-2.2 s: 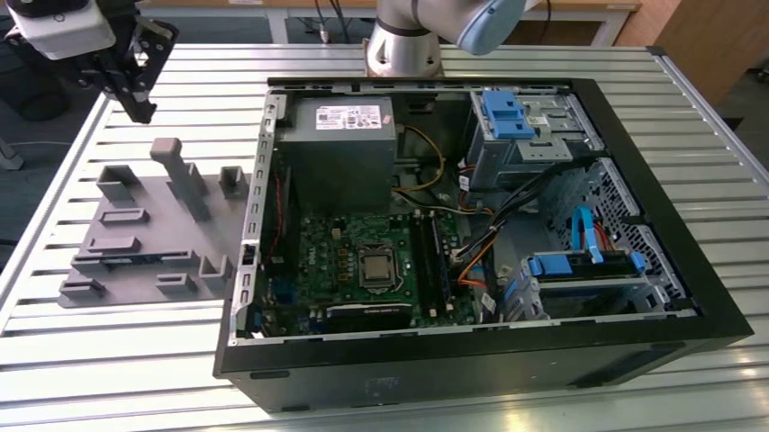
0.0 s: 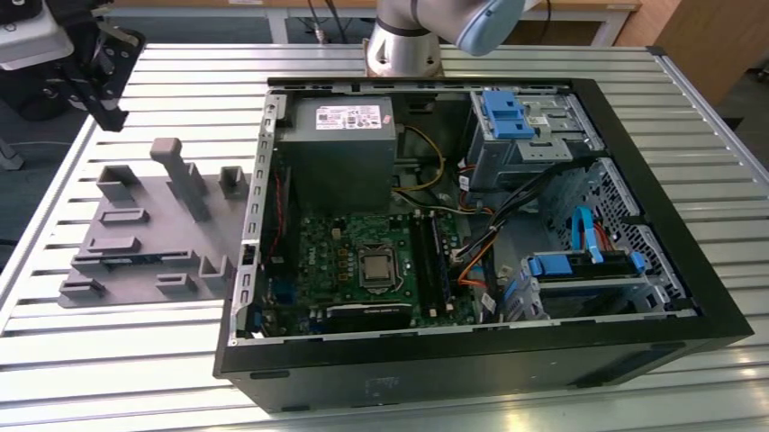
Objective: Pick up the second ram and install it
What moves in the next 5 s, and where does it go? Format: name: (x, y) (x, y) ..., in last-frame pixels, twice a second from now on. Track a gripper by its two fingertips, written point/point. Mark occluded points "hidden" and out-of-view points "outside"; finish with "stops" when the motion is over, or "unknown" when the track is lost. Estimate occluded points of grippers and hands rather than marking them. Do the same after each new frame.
gripper: (119, 129)/(118, 129) (106, 129)/(105, 129) (93, 130)/(92, 130) (79, 131)/(79, 131) (67, 132)/(67, 132) stops

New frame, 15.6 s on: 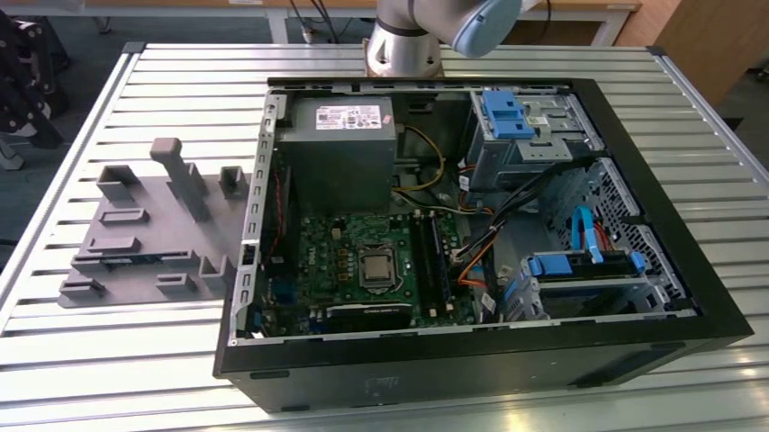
gripper: (55, 149)/(55, 149) (55, 150)/(51, 156) (59, 148)/(48, 164) (63, 153)/(52, 168) (67, 159)/(57, 174) (69, 162)/(59, 177) (70, 162)/(60, 177) (70, 162)/(60, 178) (72, 164)/(62, 180) (74, 168)/(65, 183) (77, 172)/(67, 187)

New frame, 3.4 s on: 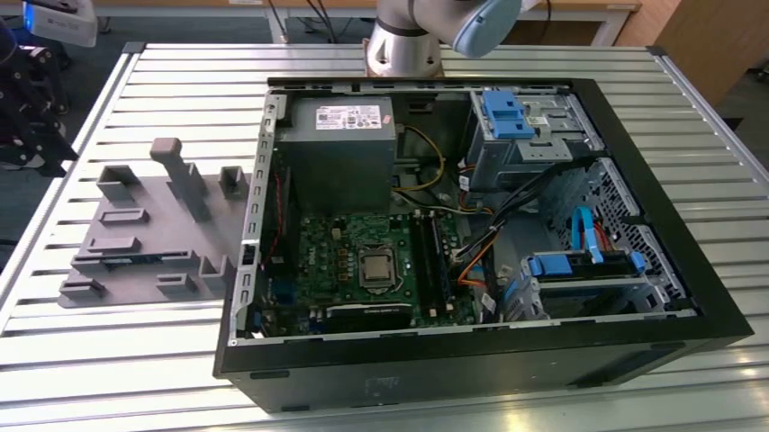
gripper: (70, 162)/(60, 178) (71, 164)/(61, 179) (74, 167)/(64, 183) (76, 171)/(67, 186) (78, 174)/(70, 189) (78, 175)/(71, 191) (80, 178)/(73, 193) (82, 181)/(75, 196) (83, 185)/(76, 200) stops

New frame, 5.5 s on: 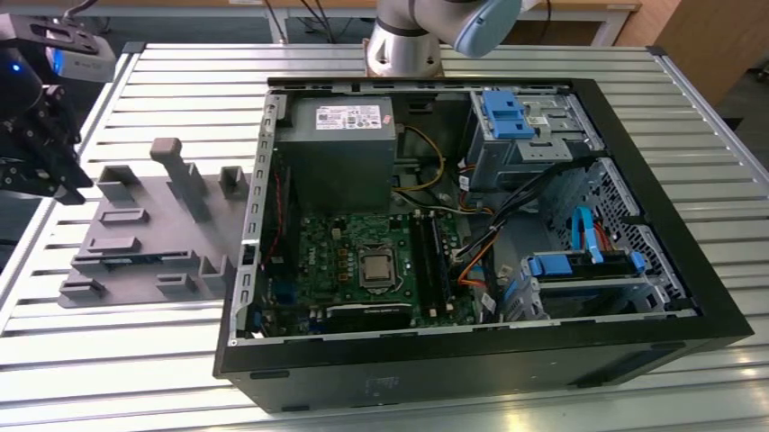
gripper: (85, 190)/(79, 205) (88, 192)/(81, 207) (92, 195)/(86, 210) (94, 197)/(88, 212) (96, 199)/(90, 214) (98, 201)/(92, 216) (100, 203)/(94, 218) (101, 205)/(96, 220) stops

